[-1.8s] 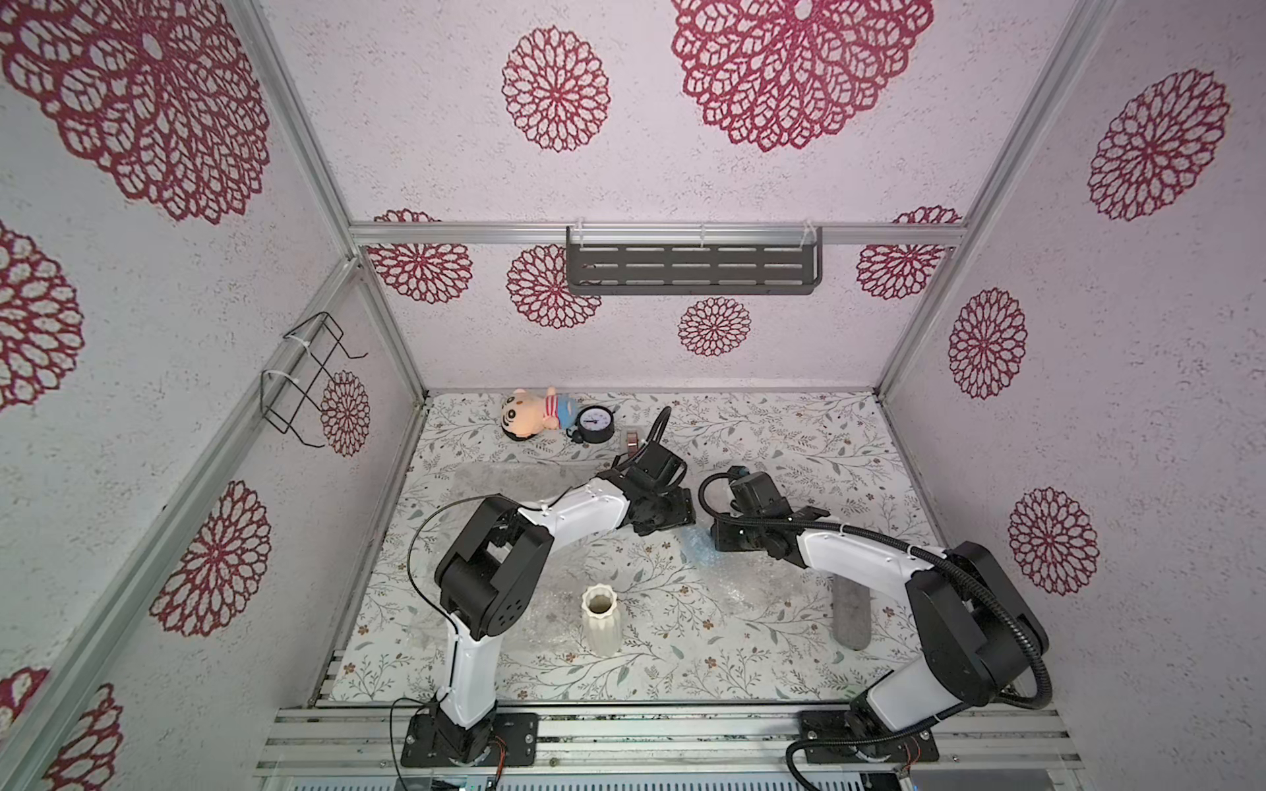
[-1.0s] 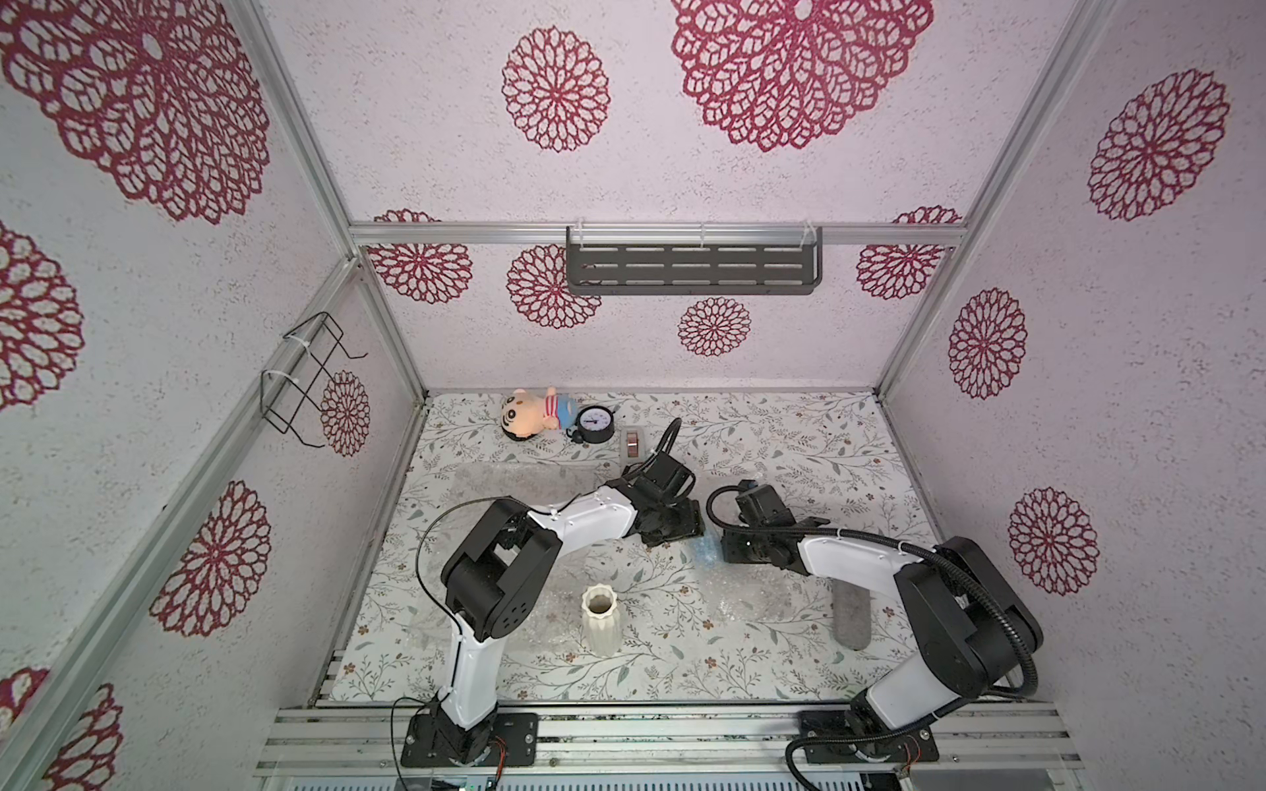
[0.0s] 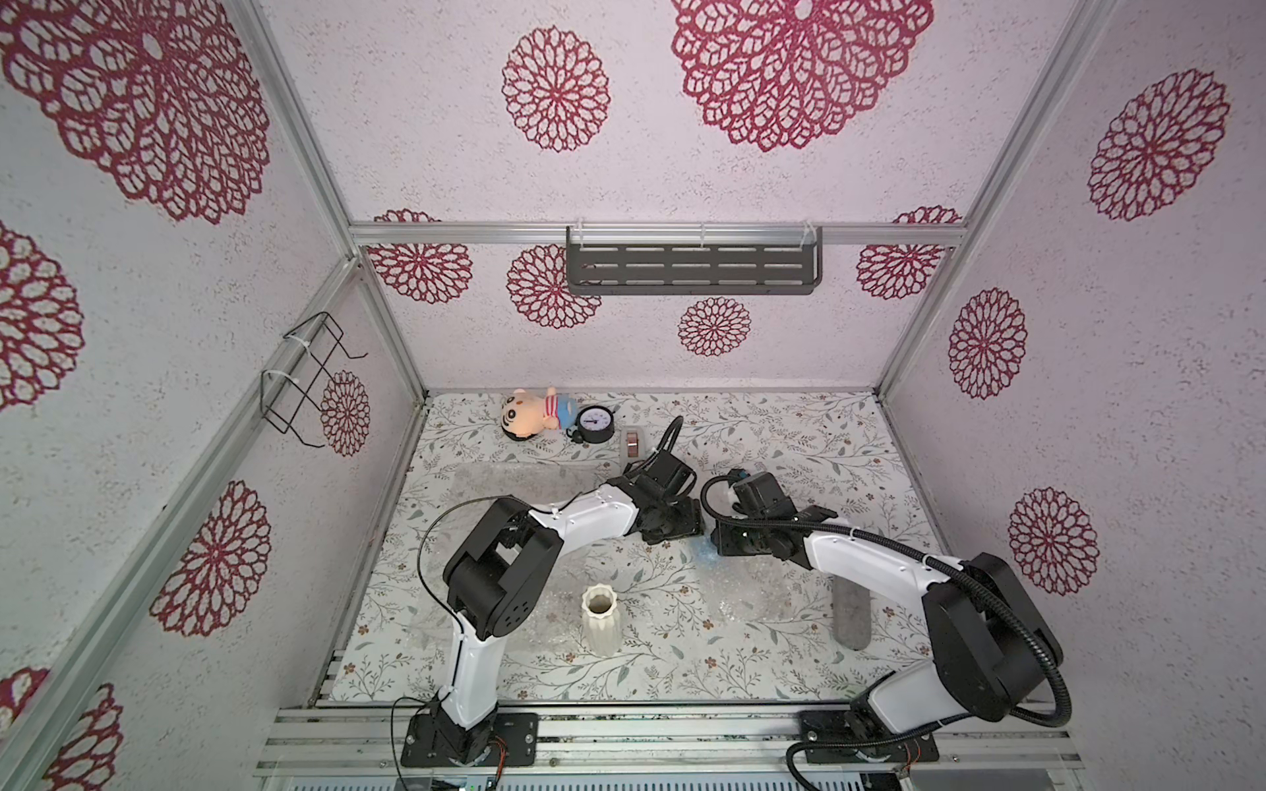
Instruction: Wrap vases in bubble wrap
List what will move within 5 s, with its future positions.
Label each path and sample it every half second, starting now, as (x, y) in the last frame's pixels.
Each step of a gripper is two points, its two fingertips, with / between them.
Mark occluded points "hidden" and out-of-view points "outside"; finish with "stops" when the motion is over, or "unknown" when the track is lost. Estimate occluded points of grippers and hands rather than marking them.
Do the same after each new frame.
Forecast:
robot's left gripper: (673, 532)/(704, 526) (679, 519)/(711, 512) (689, 532)/(719, 527) (690, 533)/(720, 528) (690, 533)/(722, 528) (706, 547)/(738, 545) (704, 548)/(735, 547) (702, 546)/(733, 547) (703, 545)/(734, 547) (704, 542)/(734, 545) (689, 537)/(716, 539)
robot's right gripper: (713, 539)/(721, 539) (731, 542)/(734, 542) (738, 554)/(745, 555) (736, 541)/(754, 543) (734, 544)/(743, 545) (740, 547)/(749, 549) (744, 542)/(762, 545) (768, 555)/(783, 563) (762, 551)/(764, 552) (754, 538)/(755, 539) (725, 526)/(726, 527)

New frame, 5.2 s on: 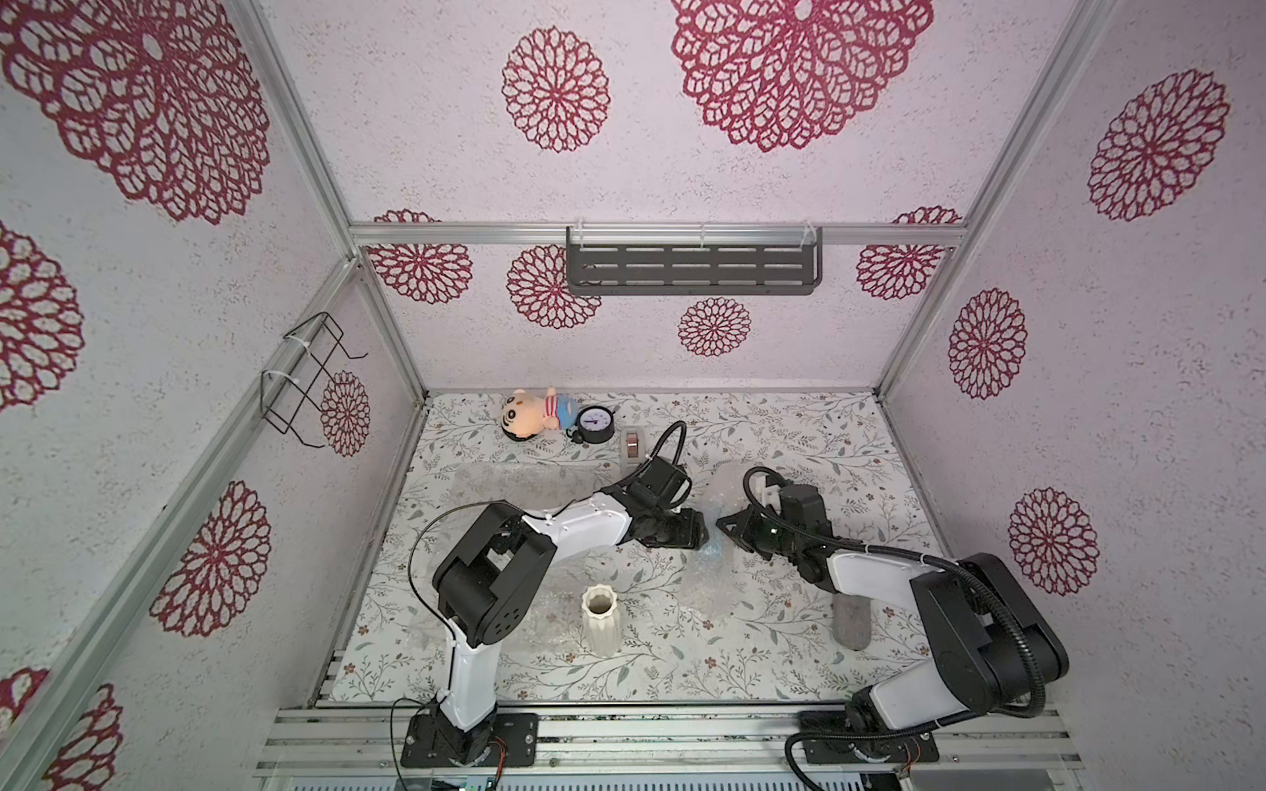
bubble-wrapped blue vase: (712, 538) (708, 538) (709, 538) (710, 538) (711, 538) (712, 538) (696, 533) (677, 526) (664, 533) (656, 538) (655, 538)
robot's left gripper: (680, 536)/(708, 537) (680, 525)/(711, 522) (692, 530)/(724, 530) (689, 548)/(720, 549) (695, 546)/(715, 548) (704, 545)/(710, 546) (705, 543)/(706, 543) (666, 535)/(667, 535) (641, 552)/(643, 552) stops
robot's right gripper: (717, 523)/(718, 524) (711, 521)/(712, 522) (711, 521)/(712, 521) (711, 520)/(712, 521) (712, 520)/(713, 521) (712, 515)/(718, 519) (727, 523)/(735, 528) (695, 496)/(704, 500) (665, 478)/(677, 481) (646, 445)/(659, 450) (637, 455)/(650, 460)

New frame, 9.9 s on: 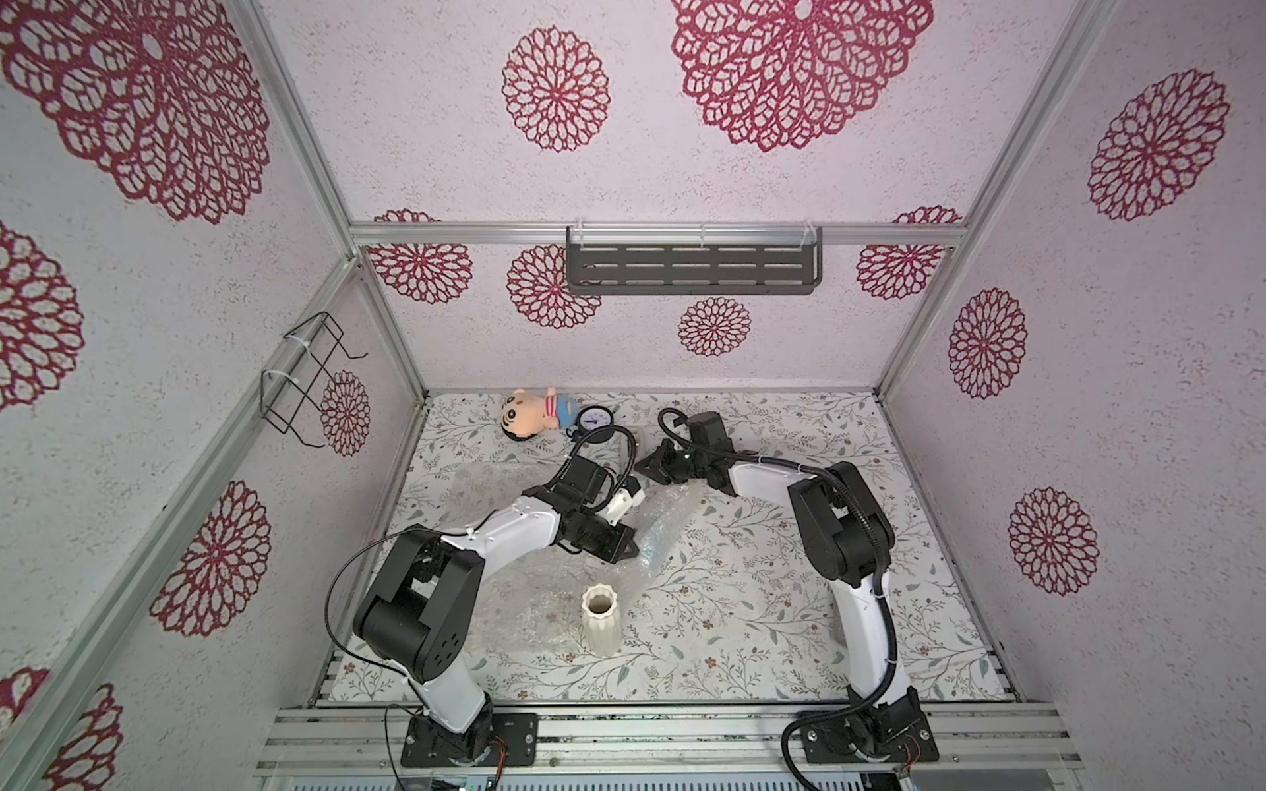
robot's left gripper: (635, 552)/(636, 553) (636, 552)/(636, 553) (636, 552)/(637, 553) (637, 552)/(638, 552) (637, 551)/(639, 552) (650, 552)/(651, 553) (653, 554)/(654, 554) (653, 555)/(654, 555) (653, 555)/(655, 556) (650, 550)/(660, 557) (648, 526)/(662, 534)
robot's right gripper: (634, 467)/(635, 468) (635, 474)/(636, 475) (635, 476)/(635, 476) (638, 476)/(639, 476) (652, 483)/(653, 484) (682, 448)/(683, 448) (682, 514)/(683, 514) (677, 527)/(678, 527) stops

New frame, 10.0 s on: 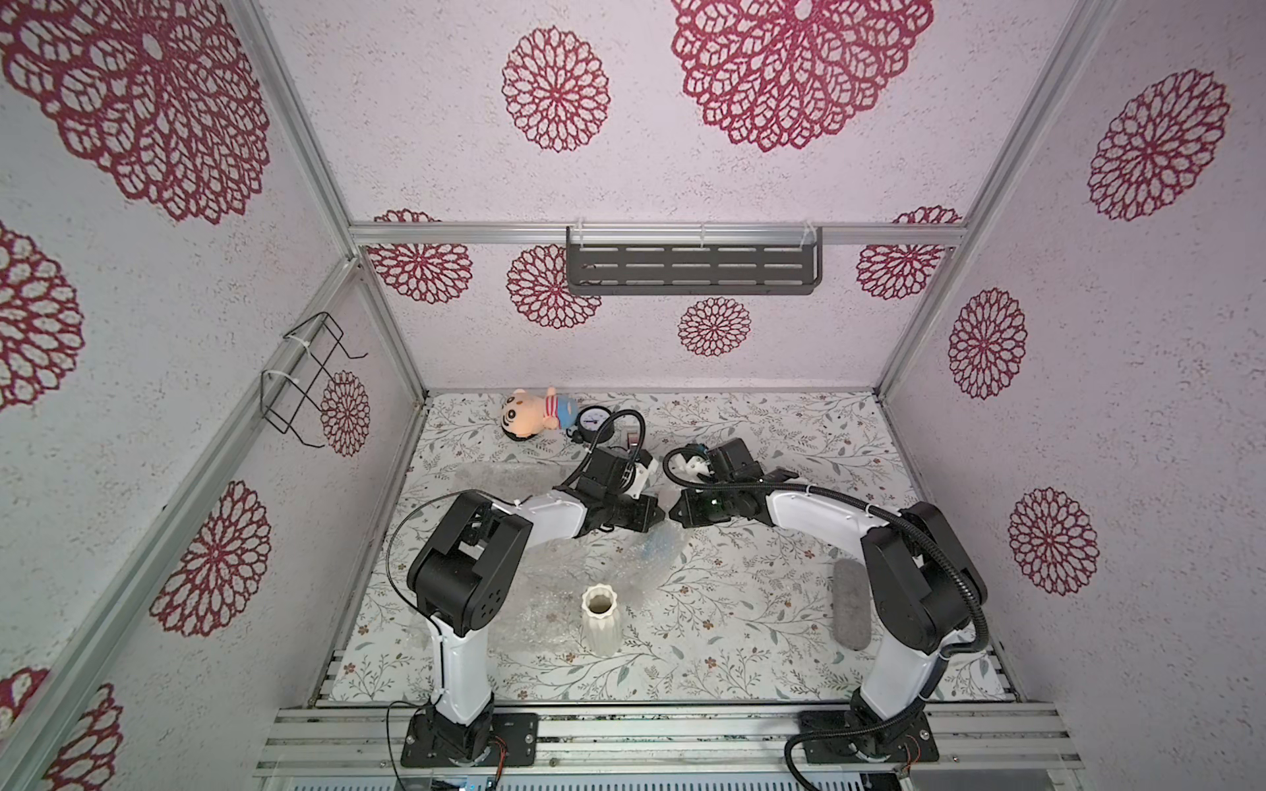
bubble-wrapped blue vase: (655, 550) (653, 550) (651, 550) (651, 550) (652, 549) (655, 548) (689, 539) (727, 533) (740, 532) stops
robot's left gripper: (663, 517)/(664, 517) (662, 517)/(663, 518) (662, 518)/(663, 518) (659, 514)/(669, 516) (641, 521)/(667, 524) (643, 548)/(663, 549) (673, 541)/(690, 540) (726, 529)/(745, 527) (705, 499)/(737, 499) (622, 453)/(667, 454) (539, 489)/(588, 481)
robot's right gripper: (670, 516)/(671, 516) (665, 525)/(666, 525) (671, 525)/(672, 525) (673, 526)/(675, 526) (670, 522)/(672, 521) (669, 518)/(670, 518) (683, 507)/(685, 507) (746, 493)/(748, 494) (748, 489)/(762, 491) (690, 526)/(717, 514) (627, 633)/(650, 584)

